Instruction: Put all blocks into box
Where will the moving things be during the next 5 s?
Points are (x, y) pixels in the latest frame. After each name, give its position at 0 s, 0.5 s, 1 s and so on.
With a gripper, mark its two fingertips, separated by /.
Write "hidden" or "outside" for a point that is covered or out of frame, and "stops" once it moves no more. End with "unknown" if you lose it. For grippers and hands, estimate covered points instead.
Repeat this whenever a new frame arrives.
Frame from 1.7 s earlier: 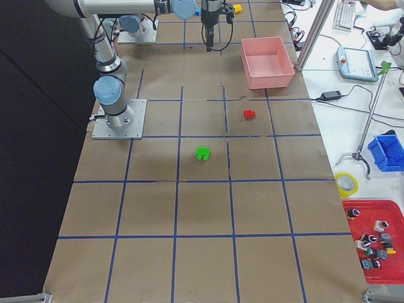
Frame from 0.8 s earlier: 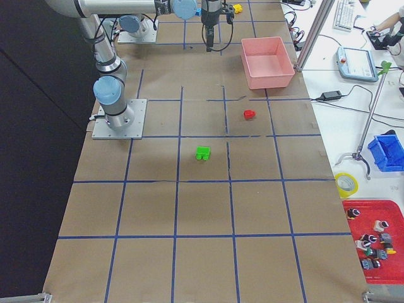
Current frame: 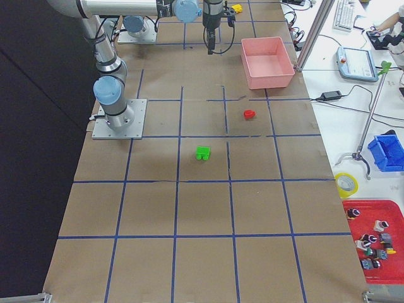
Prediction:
green block: (203, 153) (203, 153) (203, 153) (203, 153) (203, 153) (203, 153) (203, 153) (203, 153) (203, 153) (203, 152) (209, 148)
robot's left gripper: outside outside outside outside outside outside/(195, 4) (201, 5)/(196, 10) (201, 10)/(196, 15) (200, 11)/(195, 16) (200, 11)/(195, 16) (200, 12)/(198, 14)
robot's right gripper: (210, 42)/(211, 54) (216, 57)/(217, 71) (215, 86)/(216, 102) (211, 112)/(211, 129) (211, 134)/(211, 150) (206, 141)/(205, 158) (205, 145)/(205, 162) (204, 146)/(203, 162) (203, 147)/(203, 162) (202, 149)/(202, 160) (207, 147)/(207, 158)

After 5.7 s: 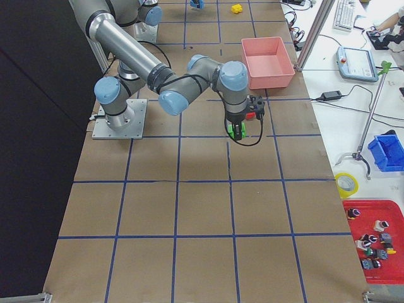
green block: (236, 130) (250, 97) (255, 76) (260, 54) (260, 57) (257, 70) (257, 71) (256, 72) hidden hidden hidden
blue block: (197, 4) hidden hidden hidden hidden (248, 1) hidden hidden hidden hidden (252, 56)
robot's left gripper: (201, 7)/(199, 9) outside outside outside outside (253, 6)/(255, 8) (261, 17)/(263, 20) (268, 34)/(270, 37) (268, 42)/(271, 45) (267, 33)/(275, 40) (264, 8)/(271, 15)
robot's right gripper: (236, 128)/(237, 140) (250, 94)/(251, 106) (256, 61)/(256, 73) (260, 43)/(260, 55) (263, 38)/(263, 50) (263, 36)/(263, 52) (265, 48)/(267, 63) (264, 70)/(268, 84) (249, 88)/(252, 101) (247, 100)/(251, 113) (246, 103)/(249, 116)

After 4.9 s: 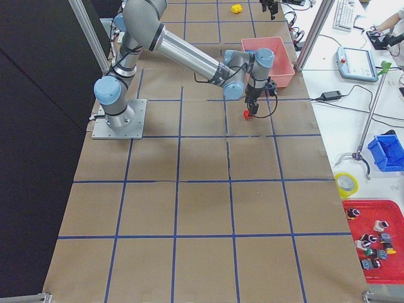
red block: (249, 114) (249, 114) (249, 114) (250, 114) (251, 115) (258, 102) (268, 81) (278, 60) (276, 48) (272, 51) (268, 61)
robot's left gripper: (265, 14)/(272, 21) outside/(265, 5) outside outside outside outside/(239, 0) (232, 2)/(238, 7) (233, 4)/(240, 9) (234, 6)/(240, 11) stops
robot's right gripper: (247, 103)/(250, 116) (246, 105)/(249, 118) (243, 108)/(246, 120) (241, 109)/(244, 121) (244, 112)/(245, 119) (250, 110)/(251, 115) (265, 92)/(266, 97) (273, 59)/(273, 65) (271, 44)/(270, 50) (269, 41)/(268, 48) (270, 35)/(267, 50)

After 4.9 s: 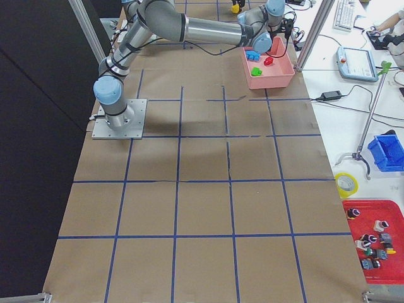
yellow block: (237, 9) hidden hidden hidden (256, 15) (257, 29) (258, 48) (257, 57) (256, 65) stops
robot's left gripper: (235, 9)/(240, 13) (236, 7)/(240, 11) outside outside (255, 6)/(259, 9) (259, 35)/(262, 40) (261, 41)/(265, 48) (257, 22)/(261, 30) outside/(236, 5) outside outside
robot's right gripper: (270, 37)/(268, 50) (262, 36)/(261, 51) (246, 36)/(247, 50) (221, 34)/(222, 47) (210, 38)/(210, 51) (216, 38)/(216, 50) stops

